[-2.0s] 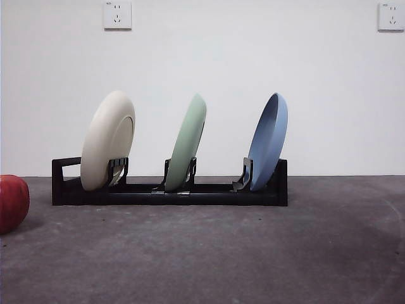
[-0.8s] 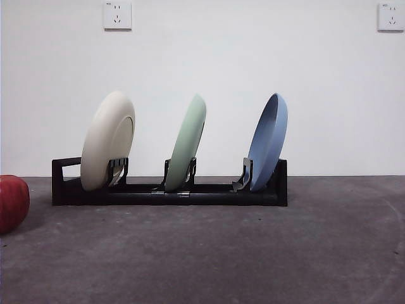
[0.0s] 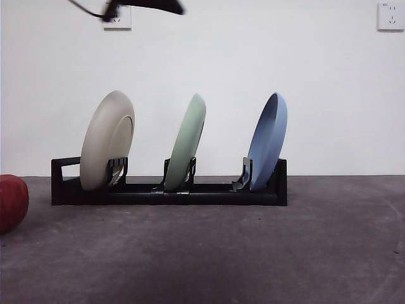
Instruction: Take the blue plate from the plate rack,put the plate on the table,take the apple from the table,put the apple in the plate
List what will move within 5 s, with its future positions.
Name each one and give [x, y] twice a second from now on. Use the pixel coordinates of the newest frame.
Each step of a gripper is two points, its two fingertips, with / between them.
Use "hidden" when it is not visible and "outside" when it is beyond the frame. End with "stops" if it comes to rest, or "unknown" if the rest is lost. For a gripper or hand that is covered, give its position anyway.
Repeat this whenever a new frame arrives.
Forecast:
blue plate: [268, 142] [268, 142] [268, 142] [268, 142] [266, 141] [264, 129] [255, 55] [209, 25] [179, 42] [163, 214] [163, 230]
black robot gripper: [183, 13]/[185, 10] [260, 63]/[269, 56] [263, 93]/[288, 79] [272, 130]/[293, 130] [272, 125]/[288, 127] [268, 110]/[282, 113] outside outside [180, 23]/[189, 34] [161, 217]/[160, 235] [144, 218]/[139, 262]

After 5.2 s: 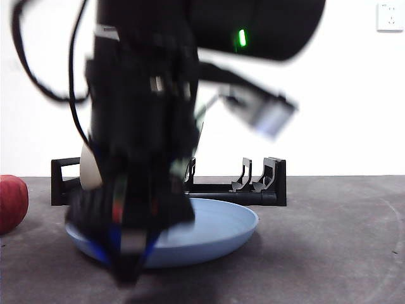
red apple: [8, 204] [8, 204] [8, 204] [8, 204] [8, 204] [7, 204] [6, 204] [33, 172] [97, 159] [162, 200] [165, 211]
black robot gripper: [137, 212]/[129, 269] outside [177, 2]/[199, 24] [51, 14]/[104, 61] [15, 37]/[56, 116] [15, 159]/[30, 203] [9, 180]/[26, 216] [17, 168]/[57, 181] [61, 176]/[130, 164] [124, 220]/[197, 203] [125, 232]/[198, 215]

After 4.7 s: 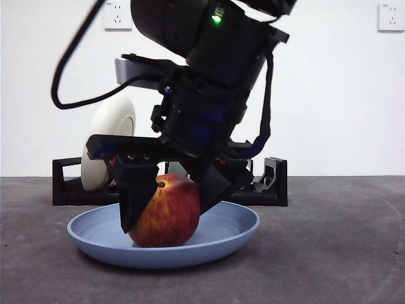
black robot gripper: [125, 232]/[198, 215] [126, 229]/[199, 212] [212, 100]/[262, 100] outside outside outside outside outside outside outside outside

